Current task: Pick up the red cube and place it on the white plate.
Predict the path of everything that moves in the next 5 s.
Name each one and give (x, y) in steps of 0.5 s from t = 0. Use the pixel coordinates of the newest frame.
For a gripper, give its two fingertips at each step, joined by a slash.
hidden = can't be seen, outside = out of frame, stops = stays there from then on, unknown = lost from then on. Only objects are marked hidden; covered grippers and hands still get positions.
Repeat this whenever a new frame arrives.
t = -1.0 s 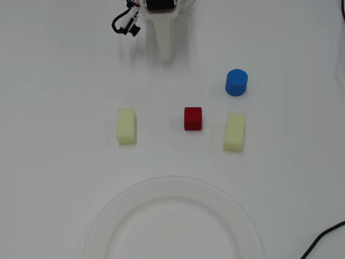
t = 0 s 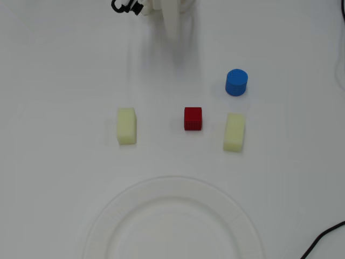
red cube: (193, 119) (193, 119) (193, 119) (193, 119) (188, 102) (182, 104) (165, 154) (160, 190) hidden hidden hidden
gripper: (173, 34)/(173, 34) (203, 62)/(208, 75) (196, 91)/(200, 128) (194, 107)/(198, 128) (191, 107)/(191, 108) (183, 96)/(183, 95) (168, 165)/(168, 165) (161, 200)/(160, 205) (152, 163)/(135, 196) (152, 61)/(136, 103) (154, 28)/(141, 54)

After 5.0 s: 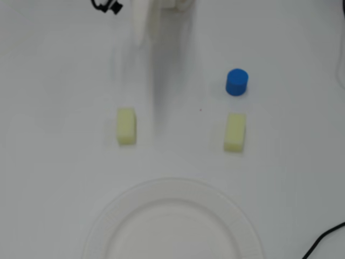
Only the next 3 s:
gripper: (154, 28)/(141, 54) (154, 47)/(145, 64) (158, 51)/(158, 51) (163, 51)/(163, 51) stops

